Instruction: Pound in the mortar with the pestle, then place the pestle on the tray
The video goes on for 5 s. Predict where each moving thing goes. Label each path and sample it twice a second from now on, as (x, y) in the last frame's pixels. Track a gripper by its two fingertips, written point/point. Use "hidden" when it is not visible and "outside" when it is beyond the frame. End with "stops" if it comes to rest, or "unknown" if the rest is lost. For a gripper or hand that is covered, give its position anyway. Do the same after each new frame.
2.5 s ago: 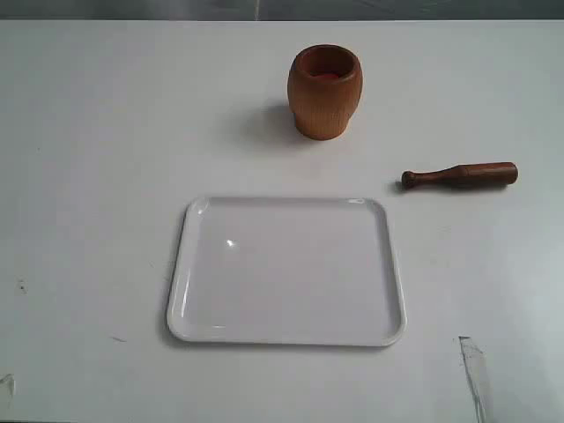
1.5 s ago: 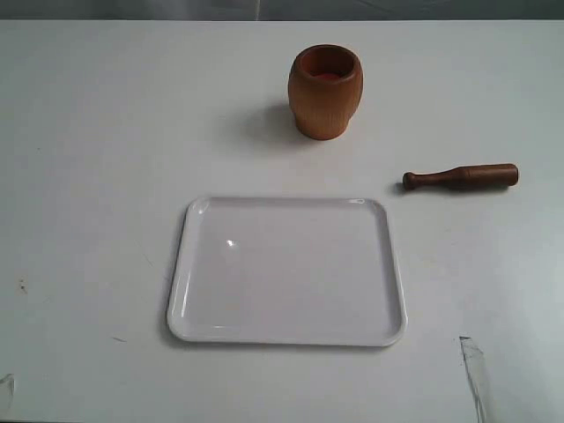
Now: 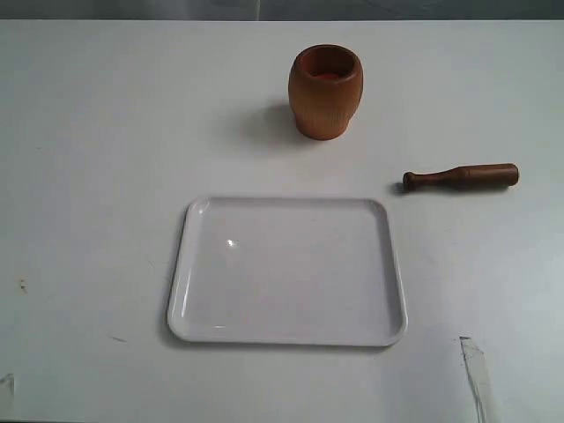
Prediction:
brown wooden pestle: (462, 177) (462, 177) (462, 177) (462, 177) (462, 177) (463, 179) (461, 161) (425, 48) (389, 0) (344, 0) (254, 16)
robot's right gripper: outside (521, 85)/(521, 85) (449, 156)/(449, 156) (427, 195)/(430, 162) (421, 188)/(425, 155) (422, 203)/(424, 175) (428, 187)/(429, 175) outside outside outside outside

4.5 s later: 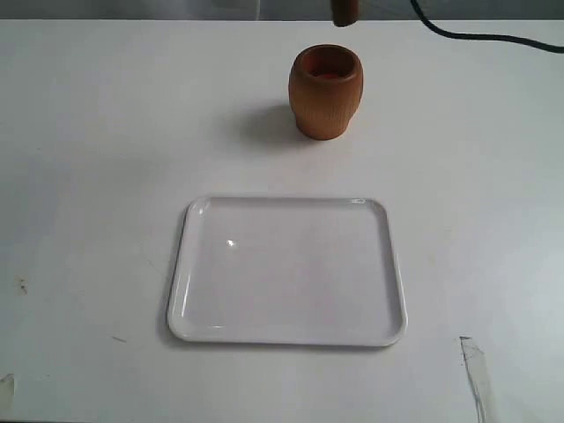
brown wooden pestle: (344, 0) (254, 16) hidden hidden hidden (321, 7) (325, 22) (328, 35) (329, 42) (329, 49) (329, 48)
robot's right gripper: outside outside outside outside outside outside (316, 15)/(330, 11) outside (316, 18)/(331, 13) outside (314, 18)/(328, 12)

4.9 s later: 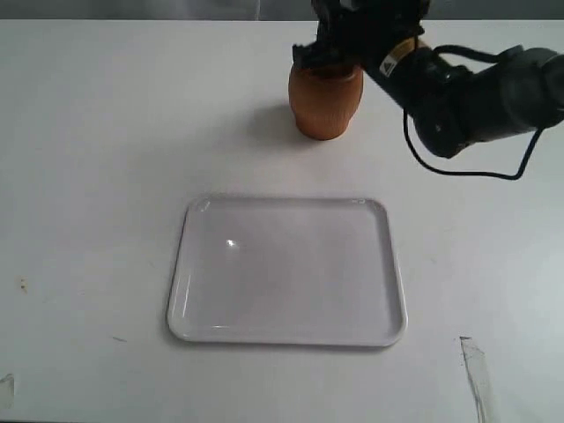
brown wooden pestle: (328, 58) (332, 5) (330, 12) (335, 4) (311, 62) (285, 148) (283, 206) (283, 251) (288, 241) stops
robot's right gripper: outside outside outside outside outside (217, 196)/(228, 184) (239, 234)/(249, 225) (225, 238)/(249, 216) (205, 59)/(205, 58) outside outside

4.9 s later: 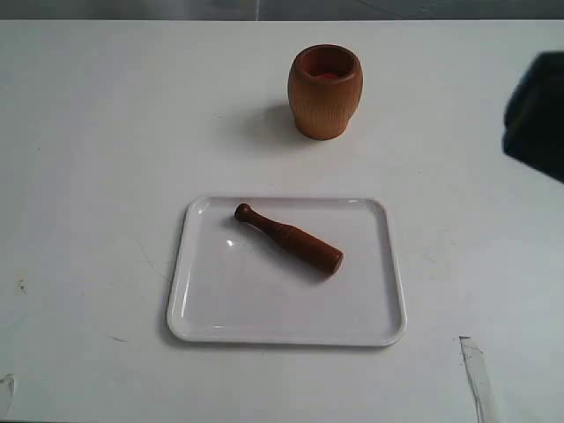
robot's right gripper: (532, 71)/(532, 71) outside outside outside outside outside outside outside outside stops

